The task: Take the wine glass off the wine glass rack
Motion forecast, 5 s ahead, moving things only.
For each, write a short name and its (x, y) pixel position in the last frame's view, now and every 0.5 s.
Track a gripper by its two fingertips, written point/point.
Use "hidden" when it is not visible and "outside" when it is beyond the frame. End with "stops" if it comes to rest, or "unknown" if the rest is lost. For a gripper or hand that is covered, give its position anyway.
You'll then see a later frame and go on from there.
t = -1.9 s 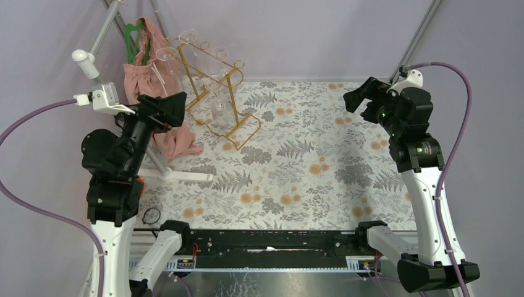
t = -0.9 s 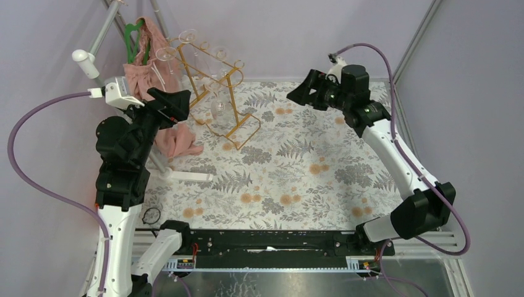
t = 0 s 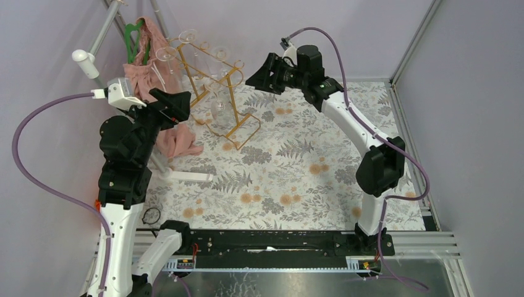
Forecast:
gold wire glass rack: (215, 94) (215, 94) (215, 94) (215, 94) (216, 94) (220, 96) (231, 99) (242, 102) (258, 105) (268, 108) (275, 110)
clear wine glass: (174, 74) (174, 74) (174, 74) (175, 74) (176, 75) (181, 76) (191, 79) (203, 83) (220, 87) (231, 90) (237, 93)
robot's left gripper: (167, 99)/(189, 92) (164, 100)/(187, 92) (163, 101)/(186, 93) (164, 101)/(186, 93) (164, 101)/(186, 93) (164, 101)/(186, 93) (170, 101)/(192, 94) (179, 101)/(199, 93) (189, 101)/(207, 93) (205, 100)/(223, 94) (218, 99)/(236, 92)
robot's right gripper: (246, 83)/(256, 87) (234, 82)/(242, 86) (233, 79)/(238, 82) (233, 81)/(235, 82) (234, 81)/(235, 82) (241, 84)/(241, 85) (253, 90)/(253, 90) (268, 95)/(268, 96) (285, 102)/(285, 102) (298, 108)/(298, 109) (305, 114)/(306, 115)

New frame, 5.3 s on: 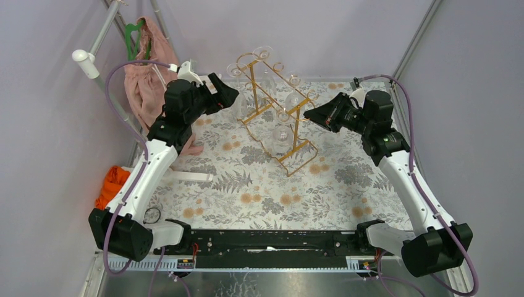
robot's left gripper: (220, 97)/(237, 91) (220, 97)/(238, 91) (219, 96)/(237, 90) (215, 87)/(235, 81) (226, 72)/(242, 68) (228, 79)/(231, 67) (228, 81)/(228, 68) (229, 75)/(230, 65) (229, 72)/(230, 67) stops
robot's right gripper: (306, 114)/(307, 115) (307, 112)/(309, 115) (307, 112)/(311, 116) (309, 113)/(317, 120) (345, 110)/(361, 115) (369, 105)/(390, 114) (369, 110)/(389, 120) (372, 111)/(389, 119) (372, 114)/(385, 120) stops

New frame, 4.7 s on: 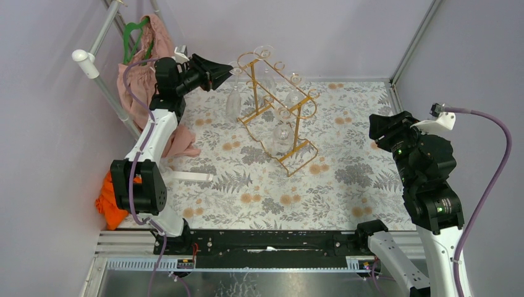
clear wine glass: (234, 94) (234, 92) (241, 90) (241, 90) (240, 87) (240, 88) (238, 87) (233, 85) (229, 89) (221, 90) (217, 73)
robot's left gripper: (229, 70)/(229, 65) (229, 68)/(229, 66) (231, 68)/(231, 68) (232, 70)/(232, 70) (231, 66)/(231, 66) (231, 67)/(231, 67) (229, 66)/(229, 66) (222, 63)/(222, 63) (219, 67)/(219, 67) (211, 74)/(211, 74) (203, 64)/(203, 64)
robot's right gripper: (372, 114)/(382, 119) (372, 115)/(382, 120) (373, 115)/(383, 120) (372, 116)/(382, 121) (372, 116)/(381, 122) (370, 118)/(379, 123) (369, 119)/(378, 124) (367, 121)/(375, 125) (362, 123)/(369, 127) (348, 121)/(355, 124) (332, 116)/(336, 118)

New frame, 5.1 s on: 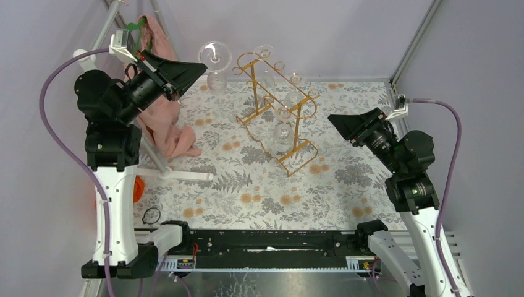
clear wine glass: (216, 71) (252, 80) (277, 82) (297, 81) (306, 82) (312, 85) (318, 89) (323, 92) (329, 96) stops
robot's left gripper: (204, 64)/(204, 64) (238, 71)/(238, 71) (264, 69)/(264, 69) (284, 72)/(284, 72) (294, 70)/(294, 70) (296, 76)/(296, 76) (297, 75)/(297, 75) (285, 66)/(285, 66) (287, 59)/(287, 59) (282, 61)/(282, 61) (281, 73)/(282, 67)
robot's right gripper: (330, 115)/(334, 117) (319, 108)/(319, 111) (318, 105)/(313, 108) (322, 100)/(311, 103) (324, 99)/(311, 102) (329, 94)/(313, 99) (335, 95)/(318, 98) (353, 107)/(334, 104) (355, 116)/(349, 114) stops

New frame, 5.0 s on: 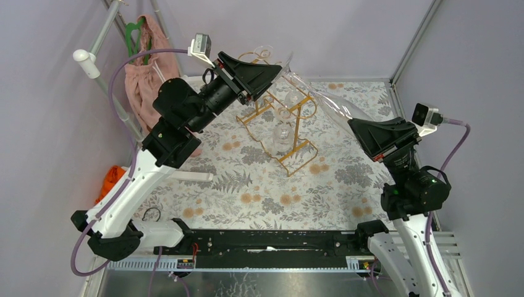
clear wine glass: (328, 100) (344, 99) (374, 92) (376, 94) (378, 95) (372, 96) (366, 98) (369, 103) (379, 108) (384, 111) (385, 111)
robot's left gripper: (281, 71)/(282, 67) (275, 77)/(279, 70) (254, 75)/(264, 69) (241, 94)/(254, 90) (235, 96)/(248, 92) (230, 97)/(244, 93) (228, 98)/(247, 93) (227, 98)/(247, 93) (228, 98)/(249, 94) stops
robot's right gripper: (352, 117)/(351, 116) (360, 116)/(360, 116) (391, 105)/(392, 105) (382, 92)/(384, 93) (375, 94)/(377, 94) (369, 94)/(371, 94) (359, 95)/(361, 95) (365, 93)/(367, 93) (372, 99)/(374, 100) (379, 103)/(381, 104) (380, 104)/(381, 104)

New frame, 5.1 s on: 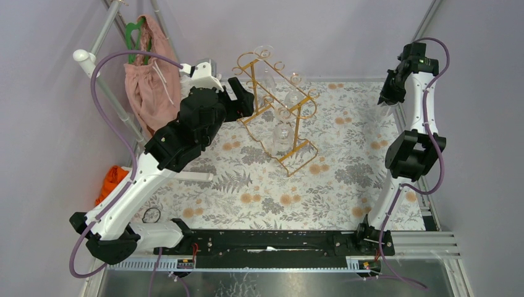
robot's right gripper: (380, 104)/(381, 105) (379, 108)/(381, 108) (380, 109)/(382, 109) (379, 108)/(385, 110) (389, 96)/(397, 100) (372, 78)/(378, 83) (327, 69)/(331, 72) (309, 68)/(312, 70) (302, 71)/(306, 73) stops

